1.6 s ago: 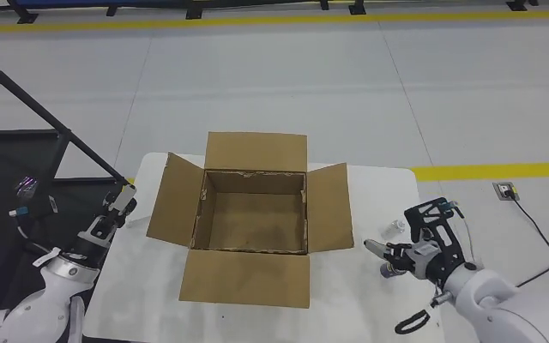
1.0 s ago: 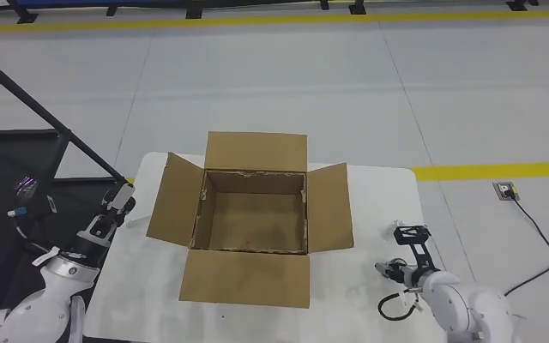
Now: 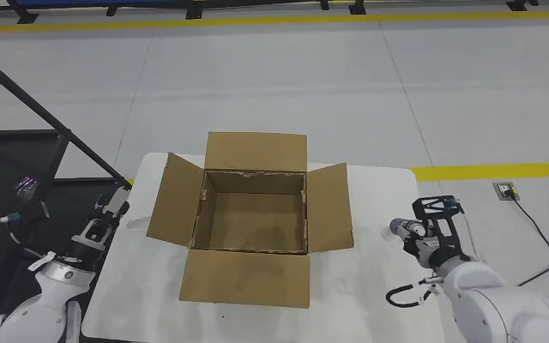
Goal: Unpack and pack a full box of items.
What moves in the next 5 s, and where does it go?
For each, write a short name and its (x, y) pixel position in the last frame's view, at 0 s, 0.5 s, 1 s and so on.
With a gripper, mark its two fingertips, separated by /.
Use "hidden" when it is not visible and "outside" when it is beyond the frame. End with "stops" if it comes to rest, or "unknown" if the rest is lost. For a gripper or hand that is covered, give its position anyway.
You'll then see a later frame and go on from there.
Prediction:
dark bottle with white cap: (407, 228) hidden hidden hidden hidden hidden (242, 223) stops
small clear bottle: (394, 229) (394, 229) (394, 229) (394, 229) (394, 229) (394, 229) (394, 229) (394, 229) (394, 229) (396, 217) (354, 183)
robot's left gripper: (116, 197)/(125, 190) (94, 219)/(102, 209) stops
robot's right gripper: (400, 227)/(416, 225) (312, 182)/(326, 175) (243, 204)/(253, 195) (237, 219)/(247, 211) (227, 228)/(254, 206) (204, 222)/(235, 195) (265, 218)/(312, 188) (383, 209)/(438, 209) (374, 225)/(420, 223) (400, 213)/(405, 213) (368, 165)/(374, 163)

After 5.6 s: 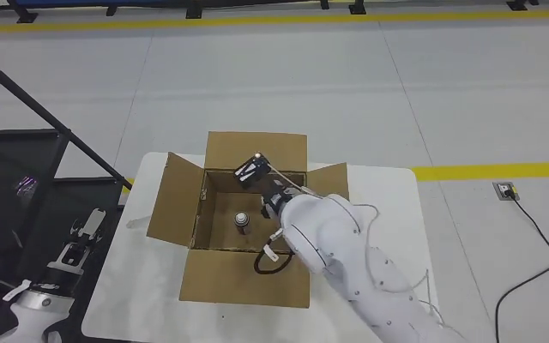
robot's left gripper: (92, 221)/(100, 211) (92, 221)/(100, 211) (90, 220)/(99, 210) (137, 214)/(160, 206) (174, 212)/(200, 214) (198, 215)/(226, 216) (201, 215)/(228, 215) (199, 215)/(226, 215) (153, 214)/(176, 212) (158, 259)/(175, 267) (197, 278)/(207, 292)
robot's right gripper: (266, 196)/(271, 192) (264, 204)/(268, 201) (252, 214)/(287, 193) (249, 211)/(298, 184) (331, 202)/(369, 189) (322, 209)/(351, 201) (290, 232)/(312, 208) (252, 248)/(285, 224) (250, 255)/(284, 227) (254, 253)/(288, 227) (277, 185)/(305, 181)

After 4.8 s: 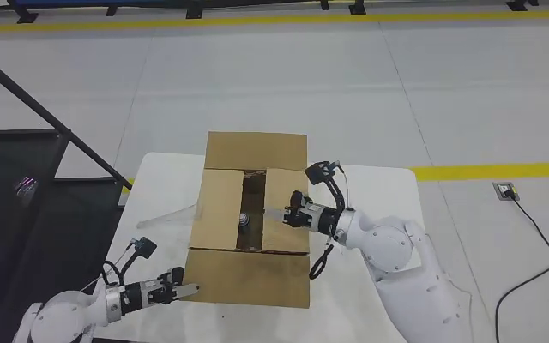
brown cardboard box: (250, 219) (250, 211) (250, 204) (250, 200) (250, 199) (250, 207) (250, 213) stops
robot's left gripper: (183, 274)/(197, 288) (198, 274)/(200, 288) (191, 265)/(184, 279) (191, 264)/(182, 279) (190, 257)/(180, 267) (192, 243)/(184, 245) (198, 233)/(202, 230) (207, 230)/(219, 225) (210, 226)/(224, 218) (205, 217)/(215, 207) (174, 210)/(176, 196)
robot's right gripper: (263, 212)/(293, 199) (291, 159)/(315, 164) (288, 149)/(314, 157) (287, 150)/(313, 158) (292, 147)/(318, 157) (292, 141)/(304, 154) (304, 142)/(302, 149) (295, 154)/(297, 159) (279, 176)/(286, 191) (273, 189)/(282, 204) (271, 191)/(281, 204)

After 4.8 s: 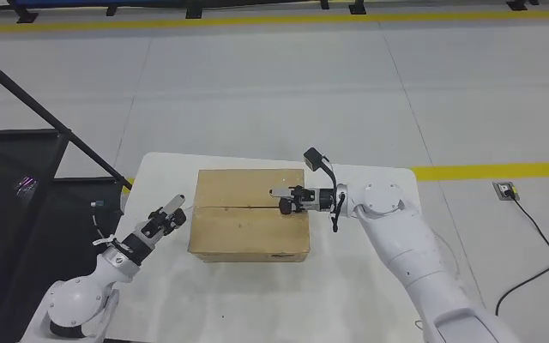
clear tape strip: (166, 217) (166, 217) (166, 217) (166, 217) (166, 217) (159, 212) (140, 200) (150, 195) (168, 193) (173, 191) (186, 195)
robot's left gripper: (179, 210)/(181, 196) (173, 210)/(175, 195) (152, 224)/(135, 197) (168, 236)/(150, 203) (179, 231)/(156, 200) (175, 205)/(142, 180) (162, 197)/(124, 175) (170, 194)/(133, 173) (188, 196)/(157, 175) (199, 196)/(171, 175) (216, 198)/(204, 179)
robot's right gripper: (271, 191)/(281, 204) (271, 191)/(281, 204) (271, 191)/(281, 204) (271, 191)/(281, 204) (271, 191)/(281, 204) (271, 191)/(281, 204) (271, 191)/(281, 204) (271, 191)/(281, 204) (279, 195)/(288, 206) (286, 201)/(293, 212) (286, 203)/(293, 214)

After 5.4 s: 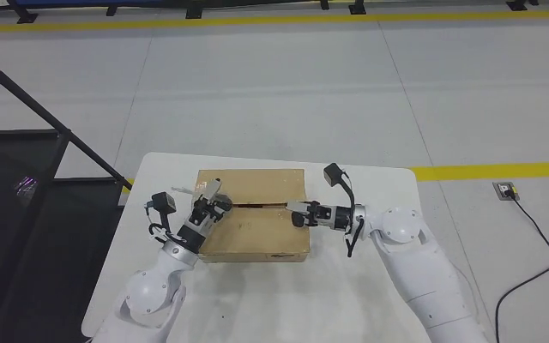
clear tape strip: (201, 196) (214, 197) (223, 204) (224, 205) (225, 205) (226, 205) (226, 205) (226, 205) (229, 206) (233, 206) (237, 207)
robot's left gripper: (225, 198)/(216, 180) (236, 199)/(232, 181) (246, 199)/(245, 181) (245, 212)/(245, 195) (252, 210)/(253, 192) (205, 193)/(185, 166) (206, 205)/(193, 176) (219, 205)/(215, 178) (229, 201)/(225, 173) (247, 199)/(244, 172) (267, 201)/(268, 174)
robot's right gripper: (287, 204)/(294, 215) (299, 199)/(303, 209) (315, 205)/(315, 215) (316, 203)/(315, 212) (318, 204)/(317, 214) (319, 204)/(316, 214) (317, 202)/(314, 213) (319, 204)/(316, 214) (320, 204)/(316, 214) (323, 205)/(318, 215) (334, 206)/(328, 214)

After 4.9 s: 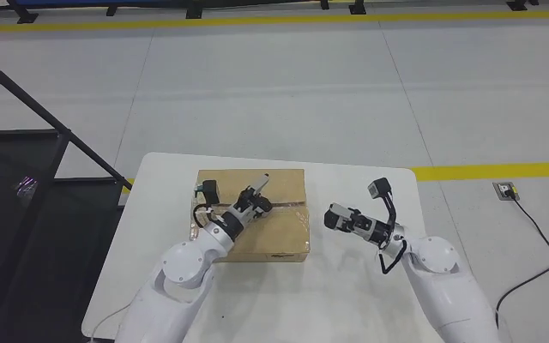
brown cardboard box: (250, 215) (250, 215) (250, 215) (254, 216) (264, 218) (266, 219) (267, 219) (268, 219) (270, 218) (272, 218) (276, 218)
clear tape strip: (236, 207) (239, 208) (239, 208) (243, 210) (253, 212) (255, 213) (255, 213) (256, 213) (258, 214) (261, 215) (265, 216)
robot's left gripper: (265, 201)/(266, 174) (225, 181)/(209, 157) (165, 195)/(148, 168) (193, 205)/(181, 178) (202, 210)/(189, 183) (204, 212)/(190, 186) (203, 213)/(189, 186) (201, 211)/(185, 184) (207, 214)/(194, 187) stops
robot's right gripper: (332, 206)/(326, 215) (321, 194)/(318, 200) (277, 189)/(284, 202) (265, 188)/(275, 201) (242, 197)/(257, 210) (211, 202)/(234, 214) (190, 199)/(214, 216) (202, 205)/(226, 220) (228, 197)/(245, 212) (240, 194)/(256, 209) (255, 194)/(268, 211)

